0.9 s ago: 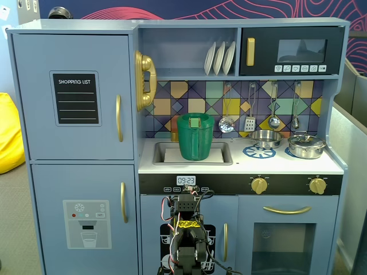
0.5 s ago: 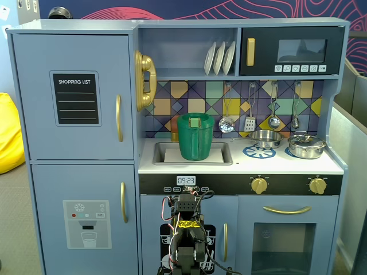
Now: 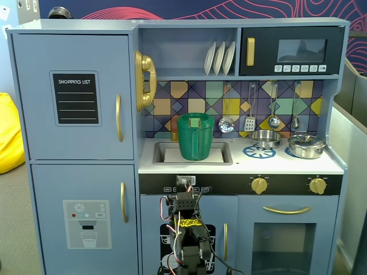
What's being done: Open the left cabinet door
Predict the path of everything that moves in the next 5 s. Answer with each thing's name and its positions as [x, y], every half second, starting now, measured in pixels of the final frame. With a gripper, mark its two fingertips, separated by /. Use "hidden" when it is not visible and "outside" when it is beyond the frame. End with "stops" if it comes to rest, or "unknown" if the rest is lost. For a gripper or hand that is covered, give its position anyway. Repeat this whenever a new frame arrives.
blue door with shopping list: [76, 97] [76, 97] [76, 97] [75, 98] [73, 100] [71, 102] [69, 103] [66, 104] [56, 108] [50, 110] [50, 110]
gripper: [188, 232]/[187, 232] [161, 167]/[157, 168] [133, 128]/[121, 132] [122, 118]/[110, 122] [96, 121]/[88, 126] [94, 127]/[89, 133] [131, 125]/[126, 129] [138, 129]/[134, 132] [95, 137]/[92, 140] [100, 138]/[98, 141] [183, 181]/[180, 181]

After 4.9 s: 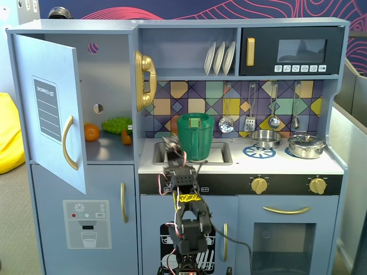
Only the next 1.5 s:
gripper: [176, 167]/[172, 168] [192, 222]/[189, 221] [194, 246]/[193, 246] [194, 247]/[194, 247]

